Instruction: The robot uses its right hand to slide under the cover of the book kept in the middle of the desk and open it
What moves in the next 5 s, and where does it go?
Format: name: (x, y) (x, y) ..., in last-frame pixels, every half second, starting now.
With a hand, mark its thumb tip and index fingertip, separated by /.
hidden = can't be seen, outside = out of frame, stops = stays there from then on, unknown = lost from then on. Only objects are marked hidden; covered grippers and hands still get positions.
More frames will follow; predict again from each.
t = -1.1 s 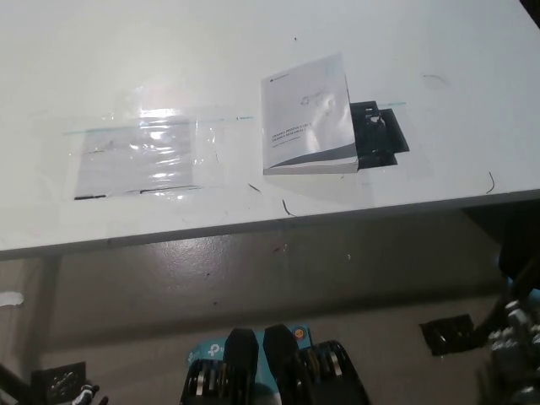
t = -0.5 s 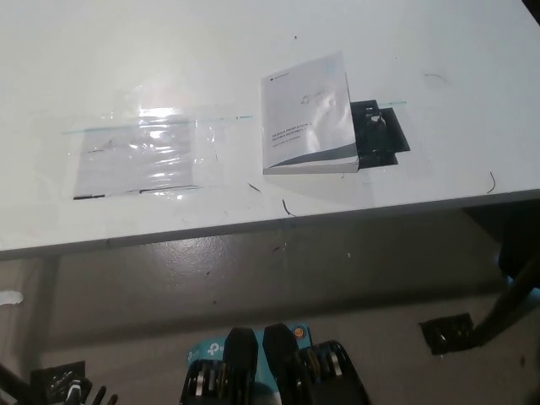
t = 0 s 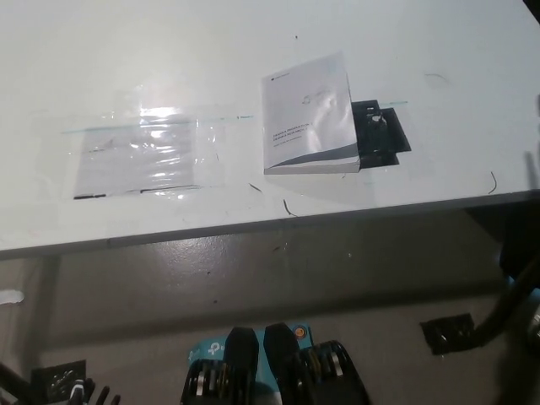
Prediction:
white paperback book: (308, 117) (308, 117) (308, 117) (308, 117) (308, 117) (306, 114) (302, 112) (306, 114) (298, 113) (272, 112) (268, 119)
left black robot hand: (79, 381)/(90, 380) (78, 379)/(90, 378) (79, 379)/(91, 379) (80, 378)/(93, 378) (81, 376)/(94, 376) (85, 373)/(98, 375) (85, 369)/(97, 373) (84, 354)/(99, 358) (86, 346)/(102, 351) (91, 342)/(109, 345) (95, 340)/(113, 343)
right black robot hand: outside (455, 72)/(475, 96) (397, 78)/(423, 100) (366, 94)/(395, 111) (343, 105)/(371, 116) (297, 111)/(329, 109) (253, 114)/(292, 91) (250, 133)/(290, 97) (237, 151)/(267, 102) (197, 163)/(202, 92) (216, 196)/(198, 130)

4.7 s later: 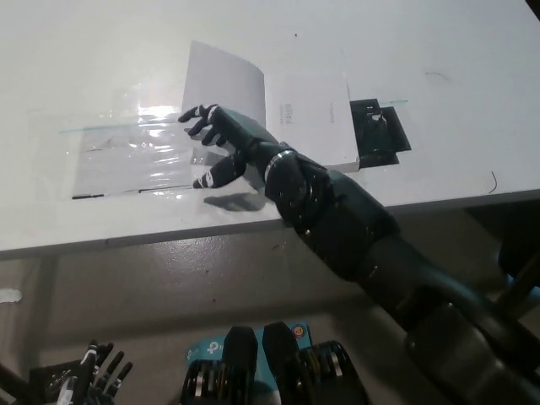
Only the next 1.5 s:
left black robot hand: (94, 342)/(111, 345) (96, 339)/(114, 342) (99, 350)/(113, 354) (100, 359)/(112, 364)
right black robot hand: (195, 184)/(180, 120) (229, 204)/(210, 138) (244, 156)/(257, 78) (256, 118)/(294, 30)

